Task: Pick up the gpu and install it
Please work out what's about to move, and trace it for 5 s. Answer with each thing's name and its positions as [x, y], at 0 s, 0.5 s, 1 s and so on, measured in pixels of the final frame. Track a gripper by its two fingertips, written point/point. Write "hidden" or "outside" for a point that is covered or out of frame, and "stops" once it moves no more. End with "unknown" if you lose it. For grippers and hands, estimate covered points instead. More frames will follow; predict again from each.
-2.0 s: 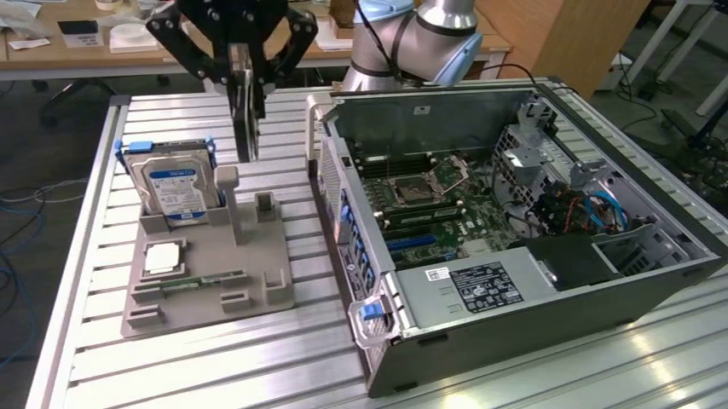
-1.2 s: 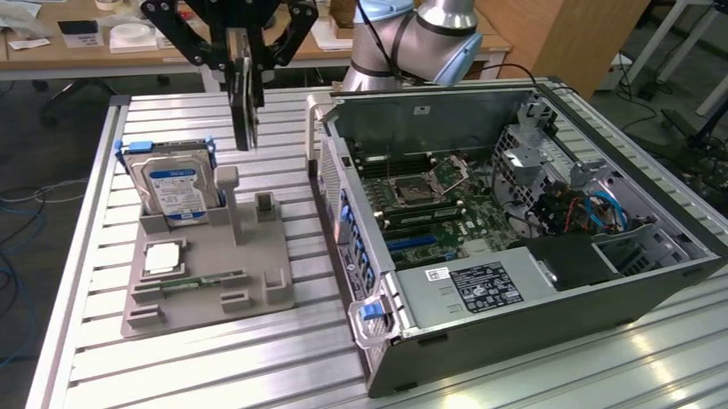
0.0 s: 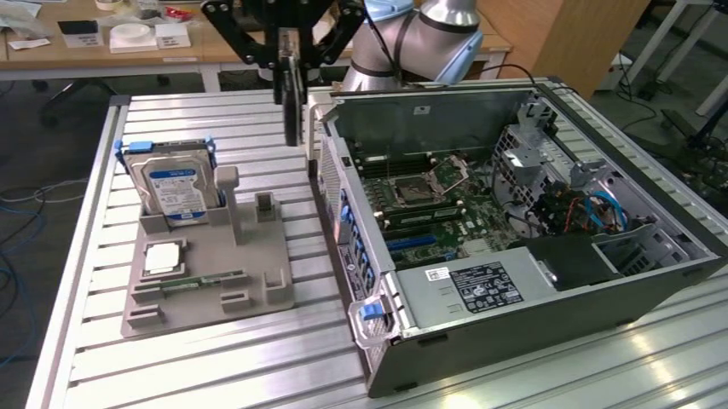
graphics card with black fan: [291, 89] [316, 88] [335, 87] [339, 87] [348, 88] [369, 88] [388, 88] [406, 88] [425, 87] [443, 86] [462, 85]
gripper: [297, 99]/[277, 99] [319, 98]/[300, 98] [338, 96]/[320, 96] [340, 96]/[323, 96] [349, 95]/[332, 96] [369, 95]/[352, 95] [387, 94]/[371, 94] [405, 93]/[389, 94] [423, 91]/[408, 92] [441, 90]/[427, 91] [458, 89]/[444, 91]

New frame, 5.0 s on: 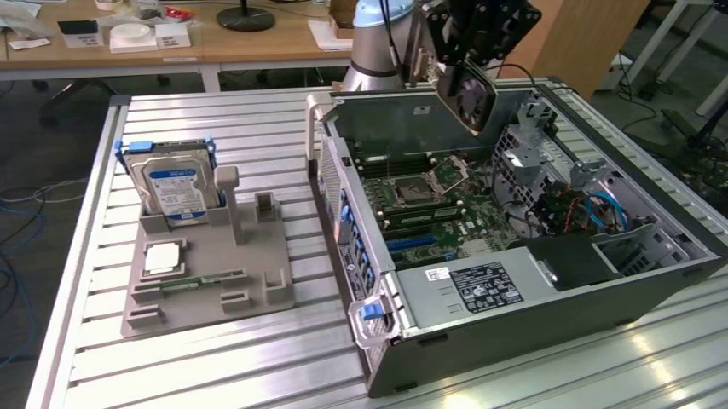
graphics card with black fan: [462, 85] [477, 84] [490, 83] [504, 82] [519, 82] stops
gripper: [458, 89]/[444, 91] [475, 89]/[461, 91] [491, 90]/[478, 91] [506, 90]/[493, 91] [519, 89]/[507, 90] stops

